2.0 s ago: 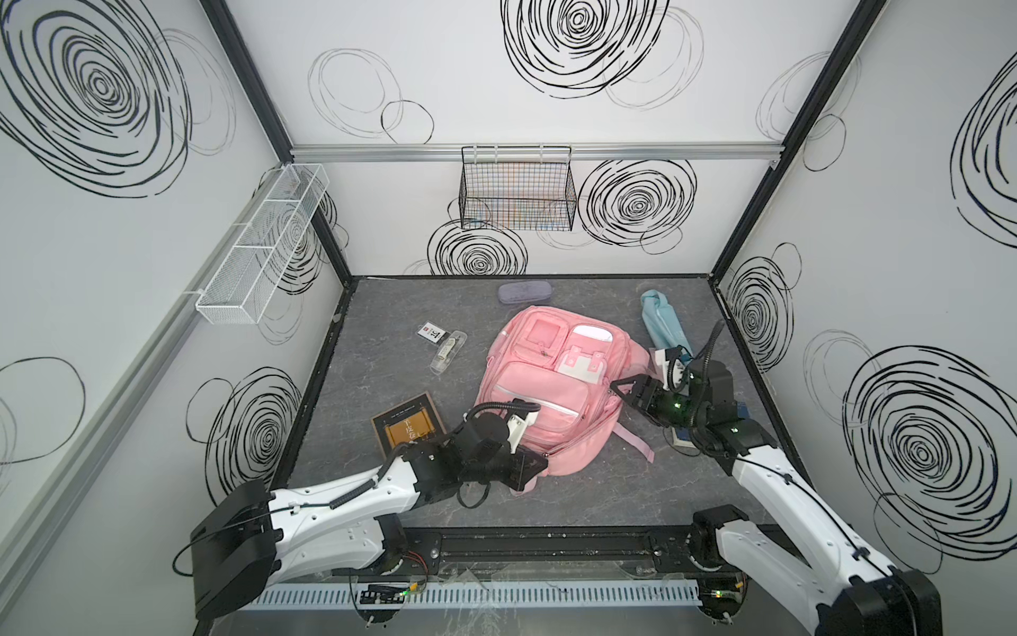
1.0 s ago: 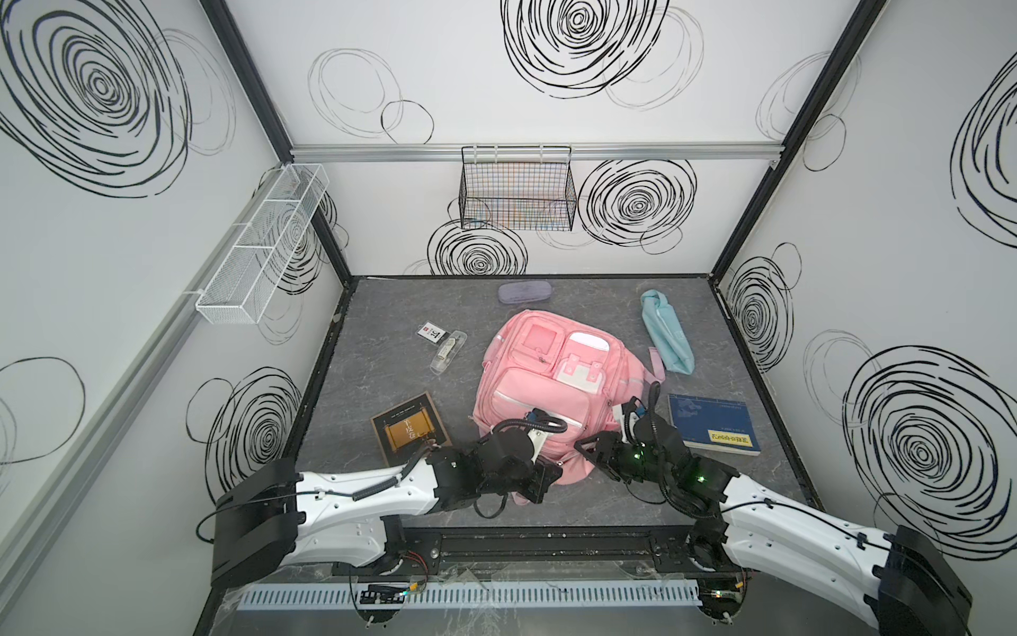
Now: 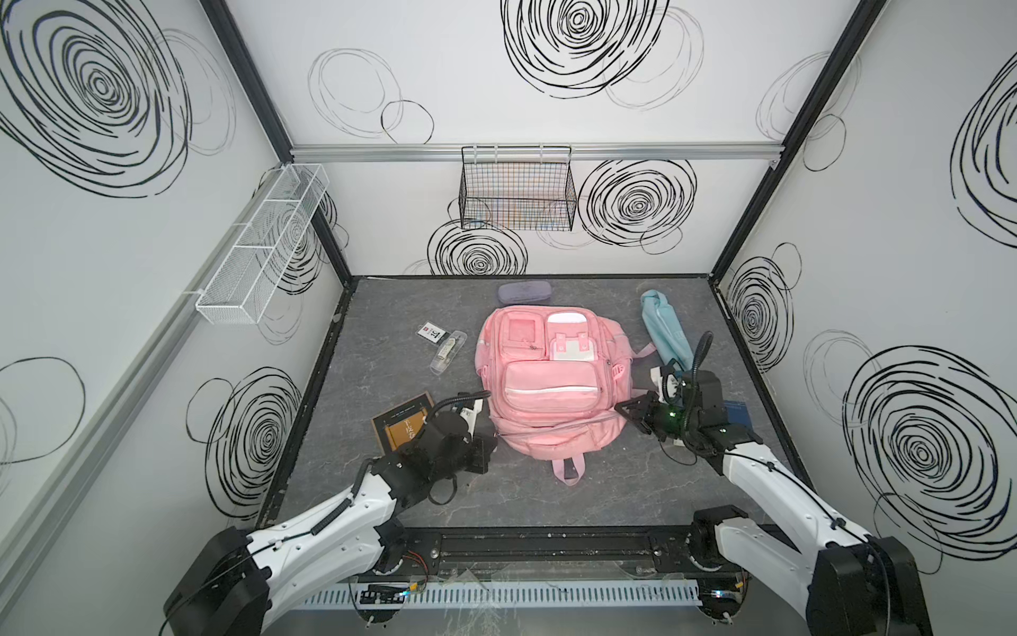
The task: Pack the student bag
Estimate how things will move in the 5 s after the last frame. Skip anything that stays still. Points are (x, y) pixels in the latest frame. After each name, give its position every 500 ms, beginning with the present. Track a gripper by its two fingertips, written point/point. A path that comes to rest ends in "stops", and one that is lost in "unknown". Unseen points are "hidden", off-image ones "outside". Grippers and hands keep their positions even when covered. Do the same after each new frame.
pink backpack: (555, 382) (551, 382) (551, 382) (551, 382) (550, 381) (543, 378) (534, 367) stops
blue book with yellow label: (712, 425) (712, 425) (712, 425) (695, 421) (664, 418) (655, 418) (644, 423) (644, 423) (658, 399) (655, 382) (643, 376)
robot's left gripper: (493, 441)/(494, 441) (474, 419)/(489, 418) (536, 393)/(552, 396) (603, 395)/(619, 401) (626, 400)/(643, 406) (634, 397)/(650, 404) (635, 397)/(651, 402) (637, 396)/(652, 401) (596, 348)/(621, 366) (539, 410)/(554, 428) (544, 414)/(545, 415)
robot's right gripper: (616, 406)/(616, 406) (634, 374)/(651, 388) (746, 386)/(769, 423) (729, 392)/(750, 422) (681, 406)/(697, 429) (676, 410)/(687, 427) (661, 419)/(666, 431) (664, 423)/(664, 425) (688, 399)/(689, 401) (685, 372)/(686, 373) (675, 377)/(676, 377)

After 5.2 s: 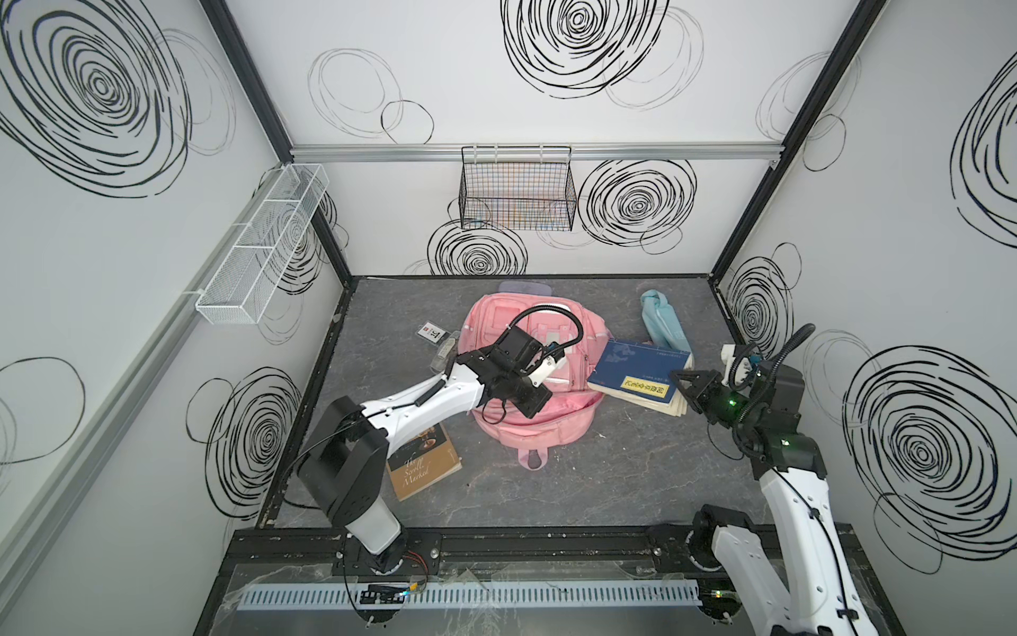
pink backpack: (534, 370) (537, 366) (539, 366) (546, 376) (553, 384) stops
blue book with yellow label: (639, 374) (630, 378) (621, 390) (606, 402) (580, 393) (566, 383) hidden hidden hidden hidden hidden
brown and black book: (416, 445) (416, 445) (416, 445) (416, 445) (416, 445) (416, 445) (416, 445) (416, 445) (418, 444) (424, 437) (434, 416)
robot's left gripper: (546, 399)/(547, 399) (550, 344)/(551, 344) (565, 339)/(565, 339) (576, 346)/(577, 346) (593, 362)/(593, 362) (595, 368)/(596, 368) (533, 327)/(548, 331) (361, 408)/(384, 387) (380, 452)/(394, 427) (393, 443)/(405, 420) (399, 444)/(412, 421)
robot's right gripper: (668, 372)/(668, 373) (669, 376)/(669, 377) (650, 405)/(650, 406) (641, 415)/(641, 416) (599, 381)/(599, 382) (585, 360)/(591, 380) (631, 381)/(645, 399) (488, 411)/(513, 407) (442, 450)/(464, 443) (442, 444)/(455, 444) (441, 442)/(444, 443)

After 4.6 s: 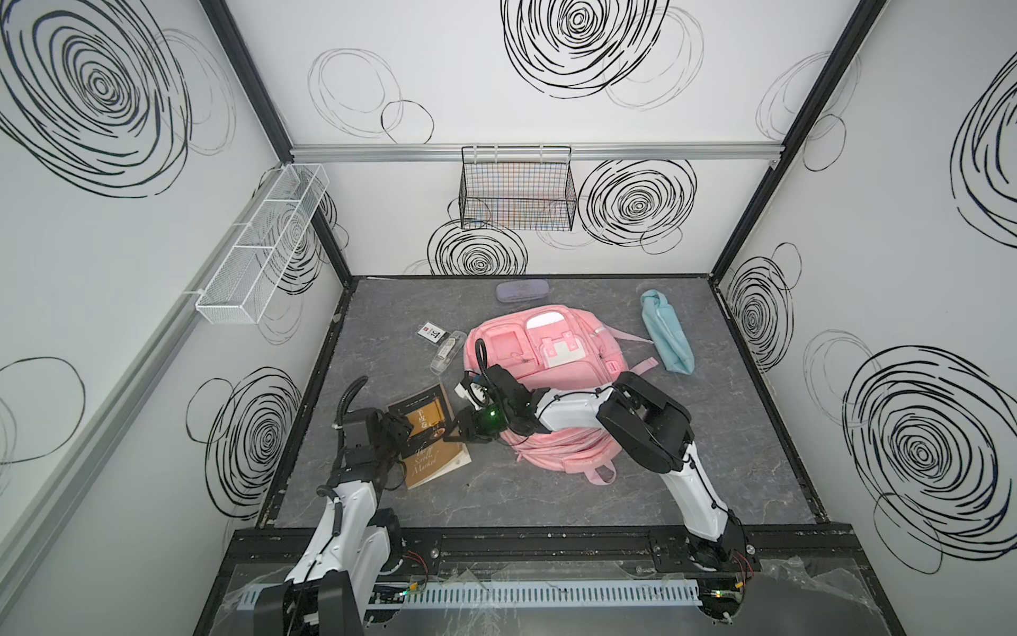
brown and black book: (426, 436) (436, 411) (477, 350) (531, 281) (574, 294) (657, 330) (679, 364) (680, 369) (653, 387) (614, 399) (593, 401)
robot's left gripper: (396, 442)/(407, 420) (394, 440)/(408, 417) (360, 352)/(383, 336) (419, 278)/(443, 271) (492, 299)/(517, 303) (581, 376)/(604, 401) (587, 419)/(606, 446) (591, 423)/(591, 424) (569, 362)/(570, 362) (579, 364)/(580, 365) (594, 376)/(594, 376)
robot's right gripper: (443, 441)/(452, 443) (443, 438)/(446, 439) (491, 364)/(493, 364) (534, 294)/(535, 294) (573, 294)/(574, 295) (651, 346)/(654, 347) (673, 373)/(677, 375) (674, 378)/(677, 380) (656, 395)/(659, 397) (615, 422)/(616, 425) (587, 393)/(588, 395)

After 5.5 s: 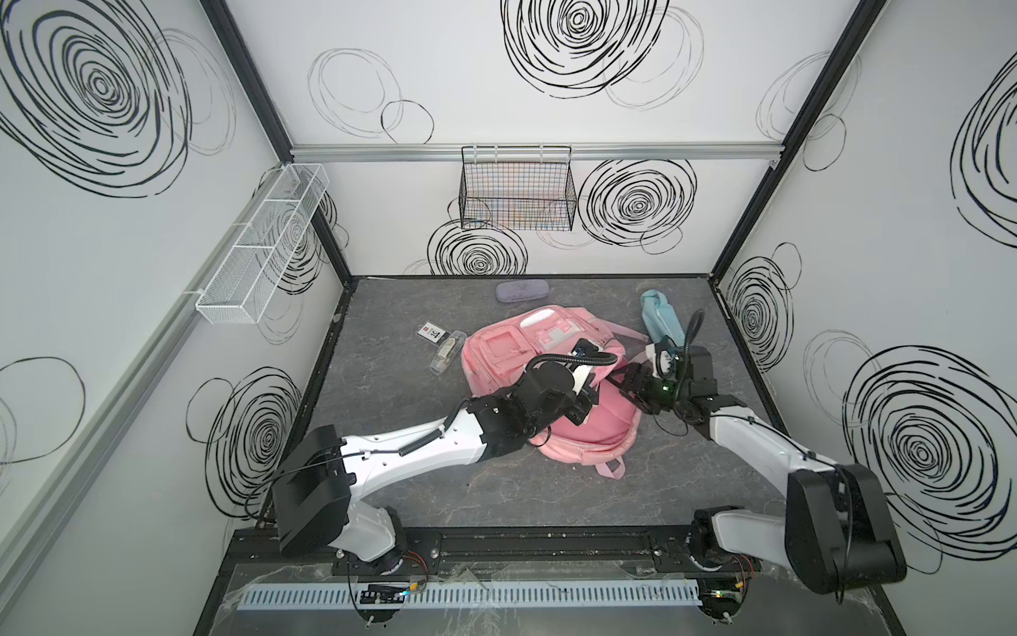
robot's left gripper: (593, 375)/(594, 375) (571, 348)/(589, 358) (449, 355)/(475, 358) (437, 361)/(463, 363) (440, 363)/(467, 367) (488, 377)/(509, 408) (539, 425)/(540, 458) (544, 438)/(544, 439) (542, 439)/(542, 439) (546, 436)/(546, 437) (552, 433)/(553, 433)
robot's right gripper: (604, 376)/(616, 390) (593, 425)/(606, 425) (525, 485)/(547, 476) (517, 467)/(537, 463) (523, 452)/(523, 452) (533, 453)/(533, 453) (545, 464)/(545, 464) (554, 453)/(554, 453) (558, 451)/(558, 451) (549, 457)/(559, 451) (541, 456)/(556, 449)

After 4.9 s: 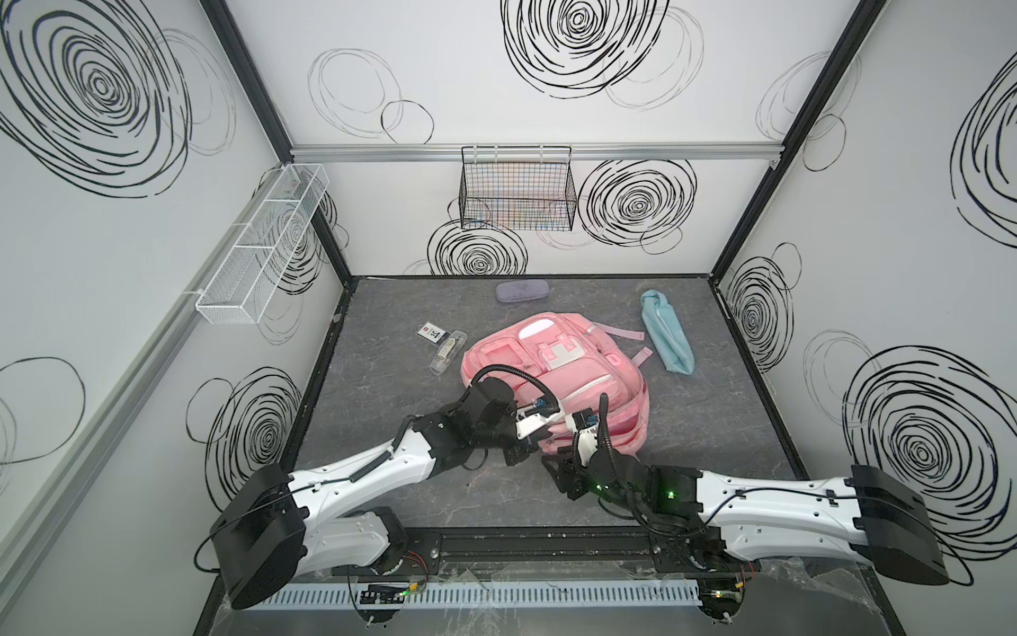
robot's left gripper: (551, 433)/(551, 434) (555, 431)/(555, 432) (556, 428)/(556, 429) (557, 426)/(558, 426) (553, 430)/(554, 431) (523, 403)/(534, 432) (457, 362)/(482, 379) (453, 361)/(478, 377) (452, 360)/(478, 376) (482, 374)/(503, 402) (530, 426)/(533, 460)
robot's right gripper: (541, 461)/(555, 454) (542, 443)/(558, 438) (547, 441)/(548, 441) (553, 446)/(554, 445) (567, 447)/(567, 447) (565, 460)/(568, 461) (522, 476)/(539, 470) (513, 467)/(531, 462) (522, 453)/(523, 453) (528, 461)/(528, 461) (555, 460)/(555, 460)

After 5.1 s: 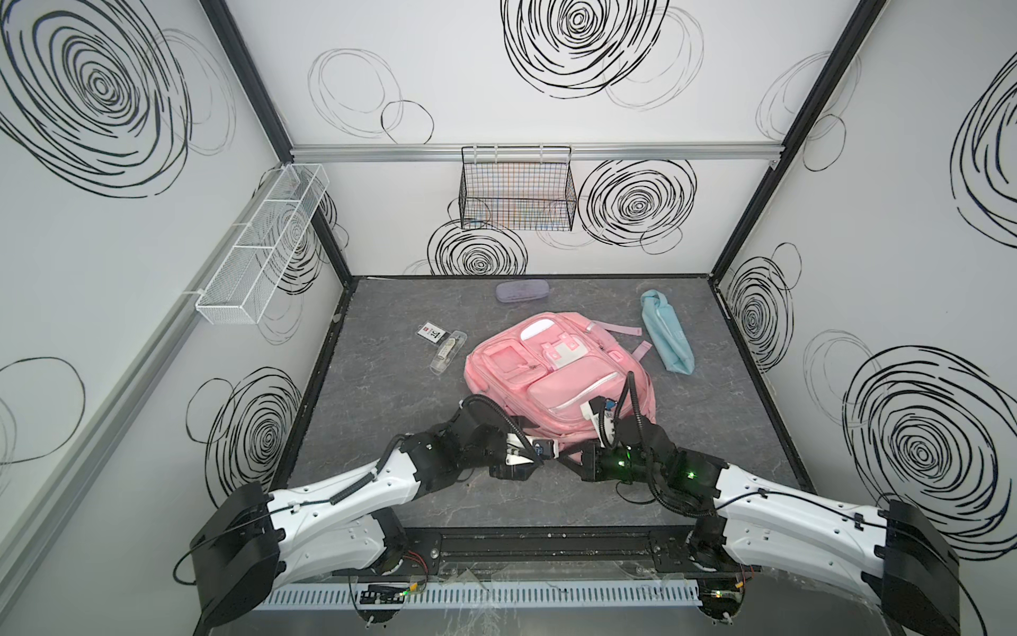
robot's left gripper: (540, 428)/(541, 462) (555, 430)/(556, 450) (560, 438)/(560, 441) (562, 435)/(562, 438) (558, 429)/(558, 432) (561, 429)/(562, 432) (564, 427)/(565, 430) (564, 429)/(565, 432) (567, 433)/(568, 436) stops
robot's right gripper: (556, 461)/(556, 461) (558, 470)/(558, 470) (561, 458)/(561, 458) (557, 441)/(564, 438) (547, 440)/(559, 433) (550, 444)/(564, 429) (558, 434)/(569, 423) (560, 427)/(572, 418) (564, 434)/(573, 426) (564, 445)/(569, 439) (564, 449)/(564, 449)

